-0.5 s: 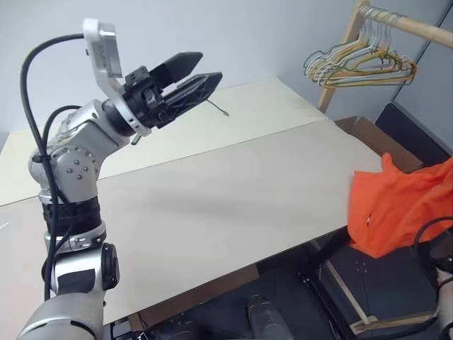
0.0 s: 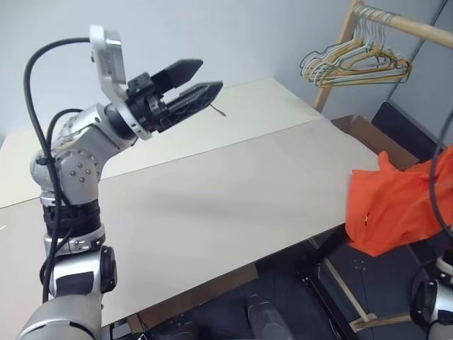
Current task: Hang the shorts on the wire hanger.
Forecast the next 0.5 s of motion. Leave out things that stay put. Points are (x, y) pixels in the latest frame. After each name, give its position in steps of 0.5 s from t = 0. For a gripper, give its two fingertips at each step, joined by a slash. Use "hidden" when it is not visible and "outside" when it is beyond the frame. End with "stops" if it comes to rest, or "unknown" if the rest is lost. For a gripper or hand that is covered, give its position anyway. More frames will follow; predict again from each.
left gripper: (203, 62)/(223, 83) (186, 149)/(206, 178)

